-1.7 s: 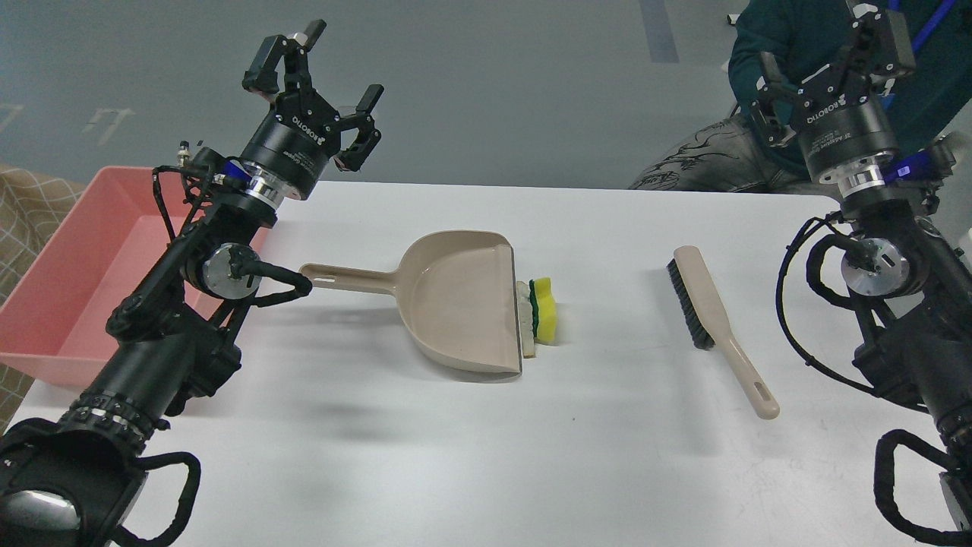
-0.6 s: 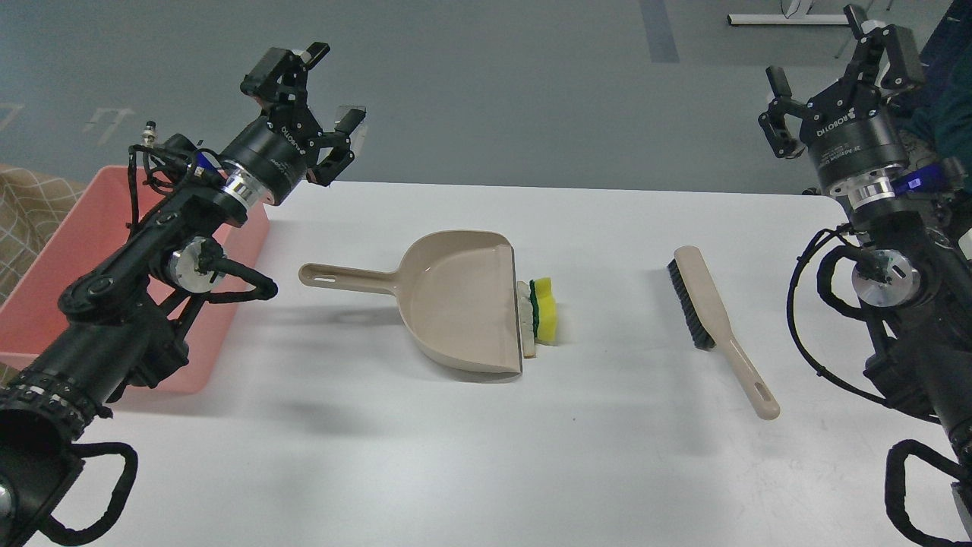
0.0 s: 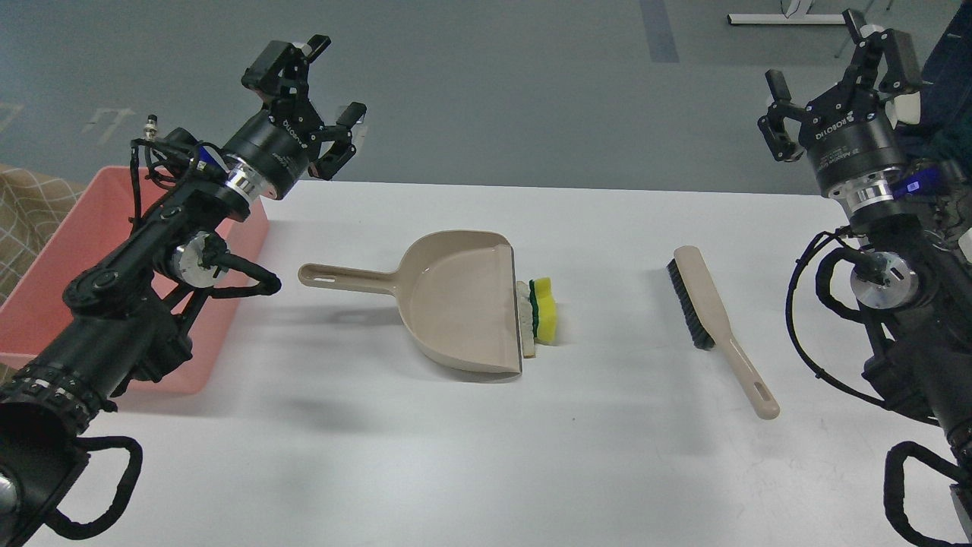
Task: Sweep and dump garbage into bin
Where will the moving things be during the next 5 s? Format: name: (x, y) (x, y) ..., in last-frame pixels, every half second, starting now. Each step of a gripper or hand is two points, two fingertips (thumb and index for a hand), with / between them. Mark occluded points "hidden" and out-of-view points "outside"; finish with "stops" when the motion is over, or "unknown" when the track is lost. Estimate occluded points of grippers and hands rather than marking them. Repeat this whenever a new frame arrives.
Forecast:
robot's left gripper: (319, 40)/(353, 101) (324, 42)/(358, 103) (352, 55)/(372, 113) (309, 158)/(309, 201) (303, 245)/(300, 284) (313, 254)/(310, 294) (347, 250)/(340, 289) (342, 245)/(336, 280) (343, 254)/(340, 268) (340, 257)/(340, 257) (343, 254)/(343, 254)
robot's right gripper: (851, 14)/(777, 69) (842, 15)/(771, 70) (835, 14)/(765, 71) (852, 15)/(782, 72) (852, 16)/(781, 72) (852, 17)/(781, 73) (852, 15)/(781, 71) (851, 15)/(780, 72) (851, 15)/(780, 72) (824, 21)/(768, 83) (757, 134)/(781, 176)

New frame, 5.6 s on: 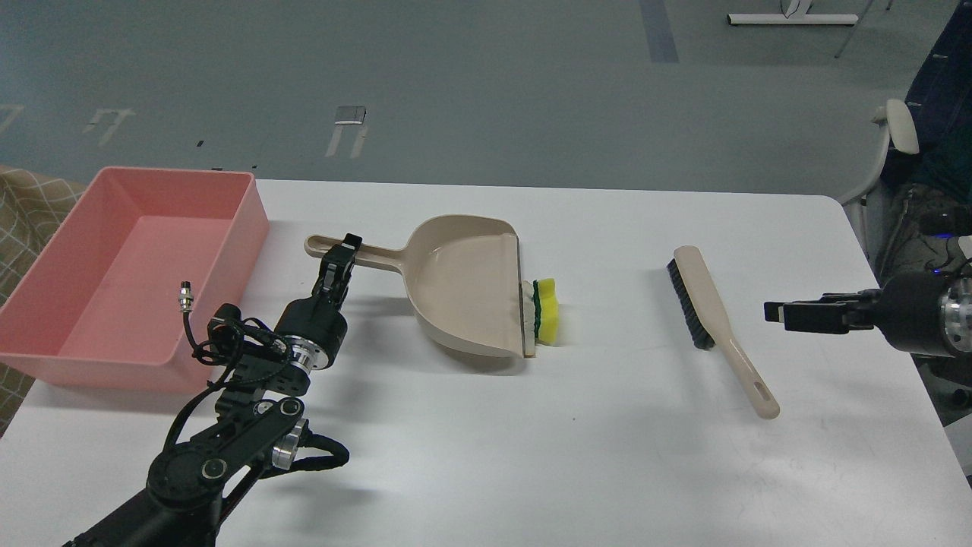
beige dustpan: (453, 281) (452, 280) (452, 278) (453, 277) (452, 276) (451, 275) (439, 284) (437, 293) stops
beige hand brush: (714, 321) (714, 321) (714, 321) (715, 321) (716, 320) (715, 311) (680, 317) (632, 324) (571, 327) (505, 323) (505, 282)
yellow-green sponge: (545, 310) (547, 311) (547, 311) (547, 311) (547, 311) (547, 311) (547, 311) (547, 311) (518, 311) (458, 314) (438, 302)
piece of bread: (528, 319) (528, 319) (528, 319) (528, 319) (528, 319) (528, 319) (528, 319) (528, 319) (505, 326) (452, 332) (426, 324)
robot's right gripper: (766, 312)/(819, 305) (757, 345)/(806, 339) (741, 369)/(787, 364) (739, 384)/(768, 380) (750, 382)/(761, 381) (755, 375)/(755, 375) (711, 380)/(711, 380) (679, 387)/(679, 387) (601, 393)/(601, 393) (544, 384)/(544, 384) (539, 344)/(539, 344)

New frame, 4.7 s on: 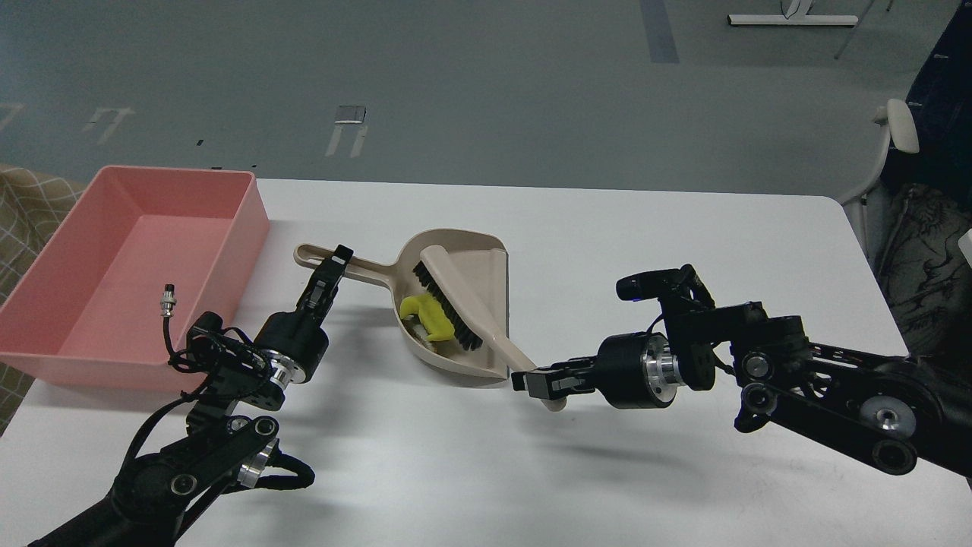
beige dustpan: (440, 298) (422, 267) (340, 199) (191, 143) (102, 134) (62, 121) (26, 102) (195, 106) (387, 159) (422, 230) (436, 279)
beige hand brush: (477, 319) (571, 265) (665, 258) (669, 277) (668, 281) (664, 282) (661, 284) (674, 284) (690, 284) (688, 289) (685, 295)
yellow-green sponge: (427, 316) (424, 270) (342, 205) (201, 151) (141, 182) (144, 241) (146, 298) stops
piece of bread: (421, 331) (411, 294) (330, 230) (189, 179) (118, 206) (103, 258) (89, 309) stops
robot's left gripper: (337, 252)/(337, 252) (325, 254)/(325, 254) (243, 166)/(243, 166) (46, 114)/(46, 114) outside outside outside outside (253, 119)/(253, 119) (330, 222)/(330, 222) (329, 233)/(328, 242)
robot's right gripper: (519, 379)/(519, 379) (594, 313)/(594, 313) (708, 328)/(708, 328) (704, 341)/(704, 341) (698, 344)/(698, 344) (695, 346)/(695, 346) (693, 346)/(693, 346) (714, 343)/(714, 343) (723, 346)/(723, 346) (721, 351)/(721, 351) (717, 355)/(717, 355)

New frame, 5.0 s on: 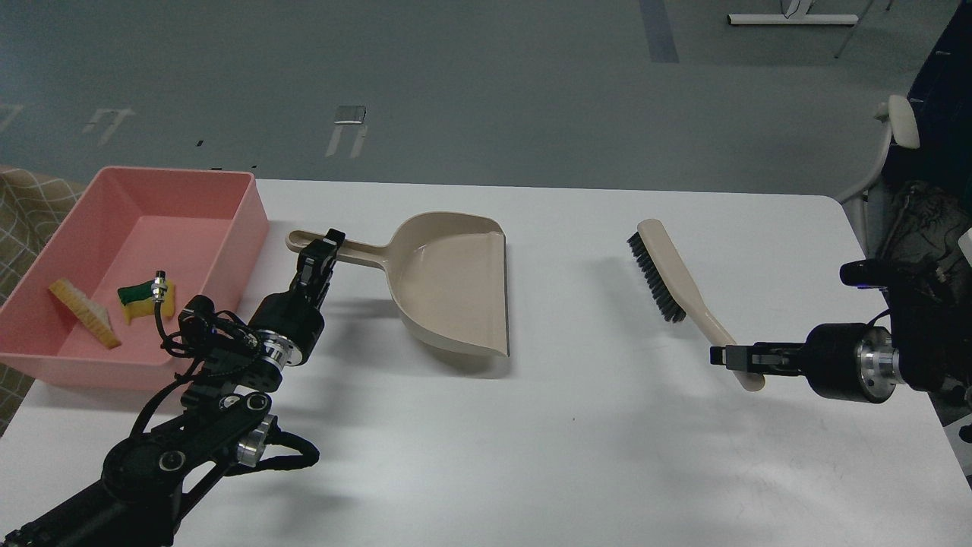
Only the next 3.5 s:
beige dustpan: (436, 278) (436, 291) (437, 298) stops
beige hand brush: (685, 295) (686, 295) (686, 296) (689, 307) (692, 318) stops
human hand: outside outside outside (899, 184)/(879, 192) (820, 159)/(783, 155) (795, 162)/(754, 154) (790, 161)/(749, 152) (785, 160)/(744, 149)
robot's left gripper: (329, 233)/(328, 241) (330, 235)/(325, 273) (339, 267)/(330, 306) (338, 273)/(331, 311) (336, 273)/(331, 310) (304, 267)/(306, 305) outside/(166, 57) outside/(274, 12)
robot's right gripper: (717, 355)/(717, 355) (716, 355)/(716, 355) (718, 356)/(718, 356) (716, 372)/(727, 373) (710, 372)/(755, 376) (775, 271)/(824, 287) (855, 20)/(867, 73) outside

